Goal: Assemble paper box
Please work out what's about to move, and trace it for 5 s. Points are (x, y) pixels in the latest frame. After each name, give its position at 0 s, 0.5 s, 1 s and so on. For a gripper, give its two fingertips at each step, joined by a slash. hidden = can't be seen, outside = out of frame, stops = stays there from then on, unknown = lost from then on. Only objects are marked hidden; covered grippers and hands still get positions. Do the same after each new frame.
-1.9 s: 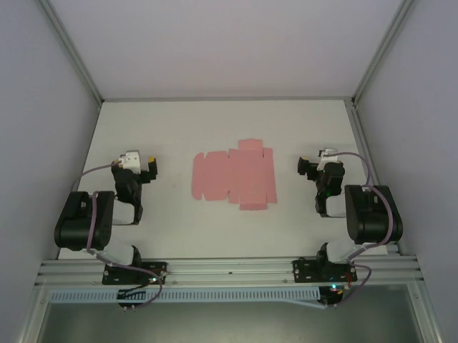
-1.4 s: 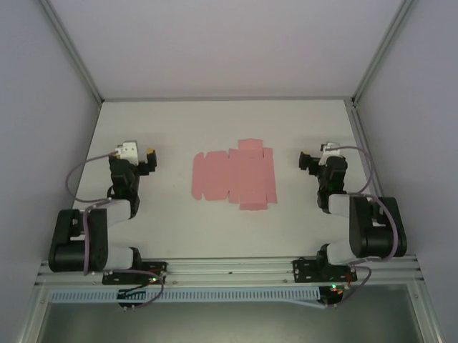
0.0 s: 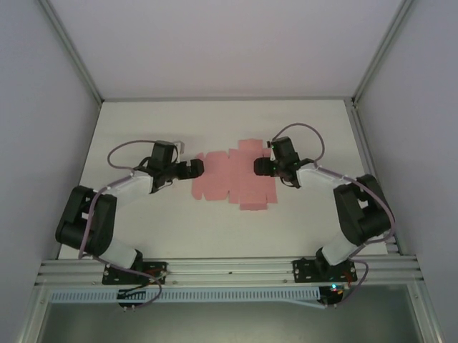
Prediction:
pink paper box: (237, 175) (236, 175) (235, 174) (238, 174) (241, 173) (241, 173) (239, 174) (236, 170) (225, 137) (247, 129) (249, 129)
robot's left gripper: (179, 167)/(200, 164) (187, 178)/(207, 174) (195, 175)/(212, 172) (209, 162)/(220, 162) (207, 176)/(214, 175) (205, 177)/(215, 177) (182, 169)/(205, 169) (202, 173)/(202, 173) (200, 137)/(200, 137) stops
robot's right gripper: (258, 164)/(273, 164) (258, 172)/(270, 172) (258, 171)/(268, 172) (259, 172)/(268, 173) (260, 173)/(269, 174) (261, 174)/(270, 175) (261, 173)/(270, 174) (261, 172)/(270, 173) (274, 150)/(297, 151) (276, 151)/(291, 147) (276, 148)/(284, 142)

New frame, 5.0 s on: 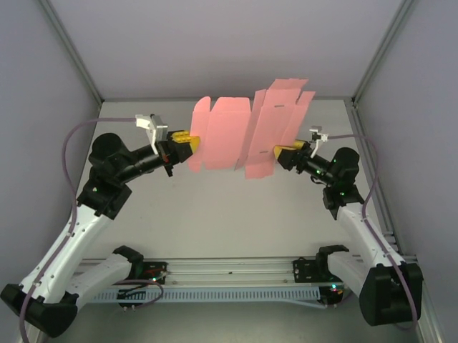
pink paper box: (249, 129) (241, 146) (233, 165) (227, 180) (230, 182) (228, 186) stops
robot's left gripper: (197, 136)/(197, 136) (189, 128)/(190, 129) (154, 151)/(181, 149) (163, 153)/(189, 151) (177, 142)/(200, 141) (192, 149)/(214, 151) (195, 151)/(218, 151) (170, 163)/(190, 160) (195, 166)/(200, 166) (203, 163)/(203, 163) (221, 169)/(221, 169)
robot's right gripper: (276, 148)/(284, 142) (282, 144)/(282, 144) (262, 178)/(262, 178) (262, 168)/(262, 167) (260, 164)/(260, 164) (255, 164)/(255, 164) (256, 169)/(256, 169) (260, 170)/(260, 170) stops

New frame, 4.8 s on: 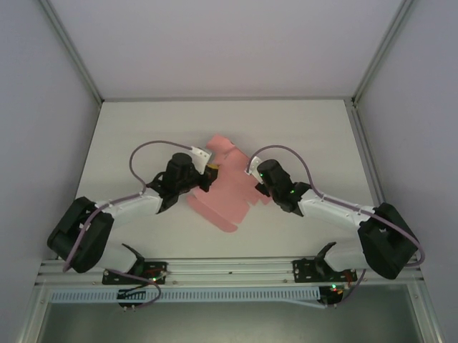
pink paper box: (227, 183) (228, 189) (232, 188) (237, 187) (238, 187) (239, 189) (239, 189) (240, 190) (240, 190) (238, 190) (234, 189)
robot's left gripper: (218, 167)/(218, 167) (224, 177)/(226, 179) (189, 153)/(213, 161) (160, 154)/(183, 152) (180, 149)/(199, 148) (197, 163)/(213, 166) (204, 166)/(217, 170) (203, 174)/(216, 179) (216, 170)/(224, 175) (217, 168)/(221, 170) (215, 166)/(215, 166)
robot's right gripper: (264, 171)/(264, 171) (261, 174)/(261, 173) (260, 165)/(260, 165) (257, 168)/(257, 168) (257, 168)/(257, 168) (257, 168)/(257, 168) (257, 169)/(257, 169) (258, 169)/(258, 169) (256, 170)/(256, 170) stops

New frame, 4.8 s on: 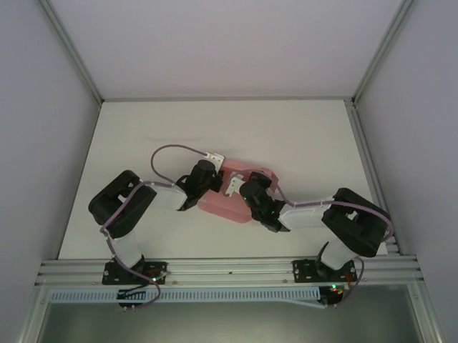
pink paper box: (237, 189) (230, 188) (223, 186) (220, 186) (221, 186) (225, 184) (228, 184) (226, 184) (225, 183) stops
robot's left gripper: (216, 167)/(218, 168) (212, 168)/(213, 168) (203, 162)/(203, 162) (200, 163)/(201, 163) (200, 165)/(200, 165) (204, 163)/(205, 163) (203, 161)/(204, 161) (202, 163)/(202, 163) (202, 164)/(202, 164) (201, 164)/(202, 164) (198, 166)/(198, 166)
robot's right gripper: (255, 171)/(255, 171) (251, 172)/(252, 169) (242, 160)/(267, 141) (257, 154)/(285, 143) (243, 164)/(268, 154) (240, 158)/(263, 154) (264, 164)/(288, 165) (271, 184)/(295, 187) (254, 170)/(278, 170) (247, 167)/(271, 162) (241, 168)/(267, 162)

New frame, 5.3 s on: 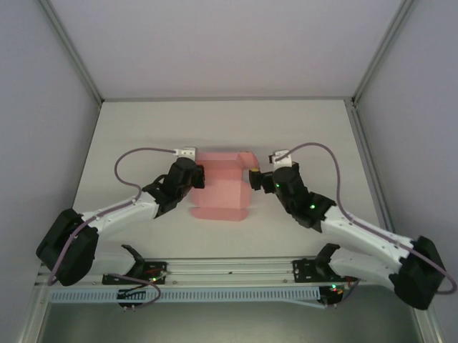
pink paper box: (221, 184) (221, 186) (219, 188) (218, 189) (218, 189) (218, 189) (221, 187) (222, 185) (230, 182) (233, 180) (226, 179)
robot's left gripper: (198, 165)/(198, 165) (199, 165)/(200, 165) (199, 165)/(200, 165) (197, 166)/(198, 166) (197, 167)/(198, 167) (199, 167)/(199, 167) (199, 167)/(200, 167) (200, 167)/(200, 167) (204, 164)/(204, 164) (207, 162)/(207, 162) (201, 164)/(201, 164)
robot's right gripper: (255, 168)/(281, 163) (288, 154)/(312, 158) (250, 166)/(266, 161) (239, 177)/(254, 169) (255, 174)/(277, 166) (249, 180)/(263, 167) (238, 175)/(251, 163) (234, 168)/(244, 160) (246, 151)/(247, 151) (252, 153)/(254, 153) (238, 159)/(261, 155)

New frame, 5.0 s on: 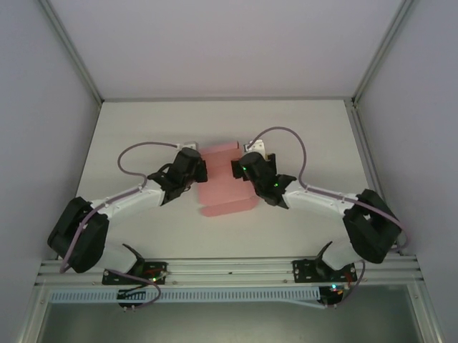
pink paper box: (226, 179) (212, 179) (199, 185) (207, 182) (213, 183) (213, 183) (211, 182) (214, 174) (230, 162) stops
robot's left gripper: (200, 164)/(201, 164) (209, 146)/(210, 146) (214, 163)/(214, 163) (224, 165)/(223, 173) (230, 147)/(230, 173) (155, 136)/(184, 139) (138, 162)/(163, 153) (139, 162)/(164, 153) (142, 159)/(167, 151) (169, 155)/(192, 155) (197, 134)/(214, 143)
robot's right gripper: (237, 160)/(261, 155) (253, 153)/(278, 150) (279, 177)/(305, 182) (283, 182)/(308, 187) (277, 184)/(302, 186) (237, 174)/(257, 162) (221, 179)/(232, 167) (230, 173)/(230, 173) (251, 180)/(252, 180) (244, 175)/(260, 175) (251, 143)/(272, 137)

